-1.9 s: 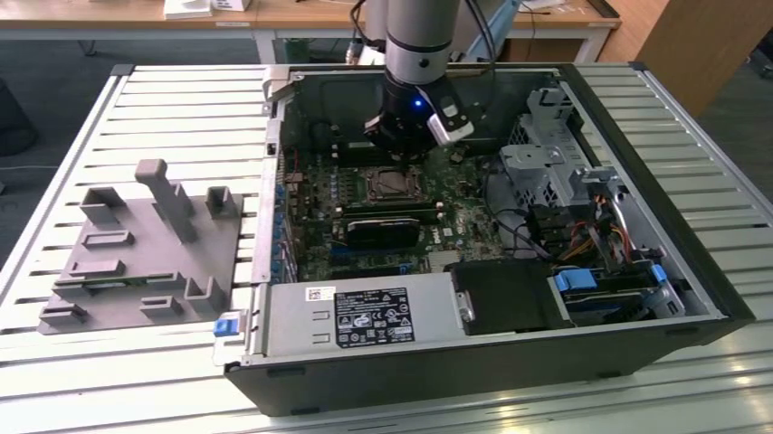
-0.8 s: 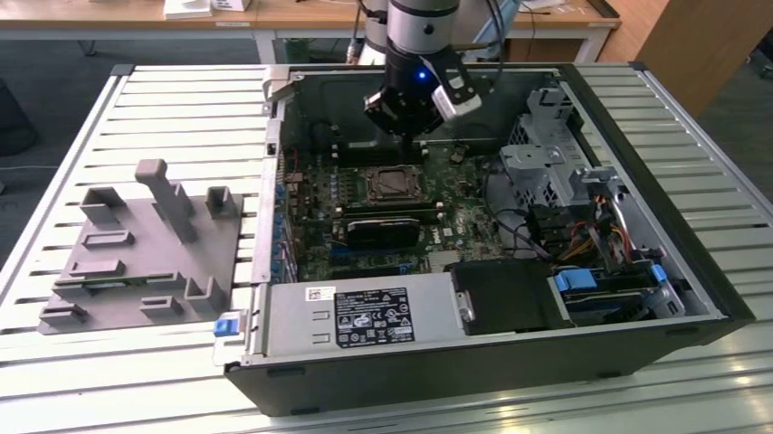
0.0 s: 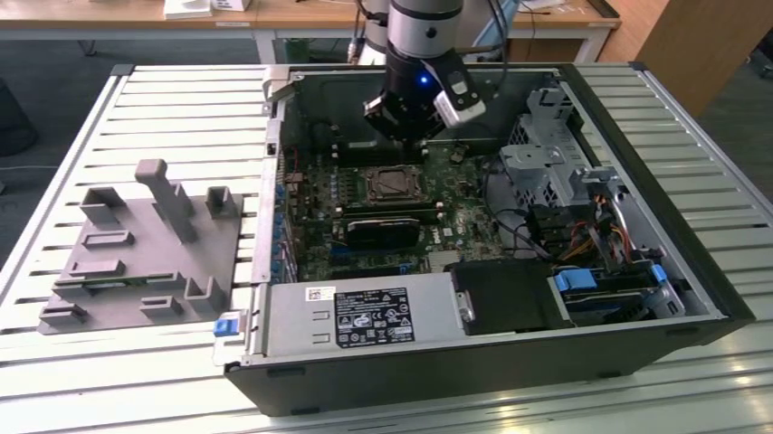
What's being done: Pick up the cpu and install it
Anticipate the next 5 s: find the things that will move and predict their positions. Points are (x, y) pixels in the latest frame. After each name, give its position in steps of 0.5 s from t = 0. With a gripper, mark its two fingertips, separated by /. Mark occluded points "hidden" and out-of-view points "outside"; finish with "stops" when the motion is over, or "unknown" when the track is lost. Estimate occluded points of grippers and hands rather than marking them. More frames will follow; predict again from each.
gripper: (406, 173)/(406, 173) (408, 179)/(407, 179) (408, 183)/(408, 183) (408, 188)/(408, 188) (408, 194)/(408, 194) (407, 199)/(406, 199) (405, 197)/(404, 197) (404, 201)/(404, 201) (396, 205)/(396, 205) (388, 207)/(388, 207) (387, 211)/(386, 211)

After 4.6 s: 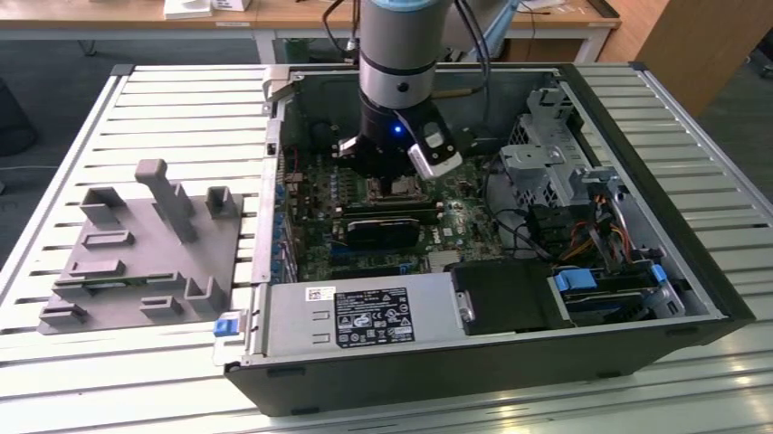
gripper: (388, 208)/(387, 208) (386, 212)/(386, 212) (385, 215)/(385, 215) (383, 214)/(383, 214) (381, 217)/(381, 217) (377, 218)/(376, 218) stops

